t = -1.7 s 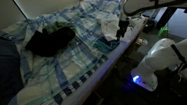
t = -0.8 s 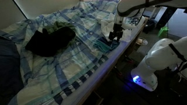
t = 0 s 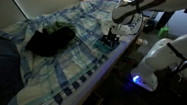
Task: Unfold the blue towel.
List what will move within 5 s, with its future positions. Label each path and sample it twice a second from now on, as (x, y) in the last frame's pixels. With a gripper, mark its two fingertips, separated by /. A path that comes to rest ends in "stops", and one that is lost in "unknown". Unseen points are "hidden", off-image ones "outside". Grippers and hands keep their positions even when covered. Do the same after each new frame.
blue striped towel: (106, 45) (106, 45) (106, 45) (105, 45) (105, 44) (103, 42) (102, 39) (96, 34) (90, 29) (87, 25) (85, 20)
gripper: (112, 46)/(104, 45) (109, 47)/(104, 47) (107, 47)/(106, 47) (104, 44)/(103, 44) (102, 41)/(102, 41) (98, 35)/(98, 35) (93, 29)/(93, 29) (88, 22)/(87, 22) (84, 17)/(84, 17) (82, 10)/(81, 11) (81, 3)/(81, 3)

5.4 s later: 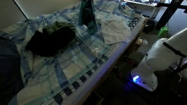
blue striped towel: (87, 16) (97, 12) (98, 15) (98, 19) (94, 25) (91, 31) (90, 36) (89, 40) stops
gripper: outside outside outside outside (86, 16)/(86, 16) (80, 28)/(80, 28) (80, 38)/(80, 38) (86, 41)/(84, 44) (95, 35)/(89, 38) (102, 34)/(96, 34) (104, 38)/(97, 37)

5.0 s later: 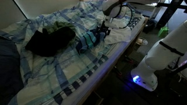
blue striped towel: (89, 41) (89, 41) (89, 41) (88, 41) (87, 41) (87, 39) (86, 37) (83, 34) (82, 34) (81, 33) (77, 28)
gripper: (104, 38)/(97, 37) (101, 38)/(95, 35) (99, 38)/(96, 36) (96, 36)/(96, 35) (93, 32)/(92, 32) (87, 30)/(86, 30) (80, 23)/(80, 23) (74, 16)/(74, 16) (74, 15)/(74, 15) (72, 15)/(71, 16) (62, 5)/(61, 5)

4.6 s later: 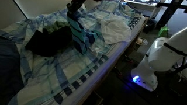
blue striped towel: (81, 33) (75, 27) (71, 24) (69, 22) (69, 23) (70, 23) (73, 22) (81, 20) (77, 20) (68, 21) (58, 22)
gripper: (70, 15)/(70, 15) (60, 2)/(59, 2) outside outside outside outside outside outside outside outside outside

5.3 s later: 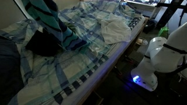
blue striped towel: (52, 23) (46, 28) (41, 30) (49, 26) (66, 23) (68, 22) (75, 21) (84, 20) (89, 19) stops

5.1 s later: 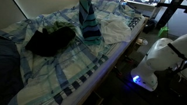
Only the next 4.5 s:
blue striped towel: (89, 19) (84, 19) (74, 17) (64, 19) (63, 21) (72, 22) (83, 24) (92, 27) (95, 29) (96, 30)
gripper: outside outside outside outside outside outside outside outside (106, 8)/(106, 8) (109, 12)/(108, 12)

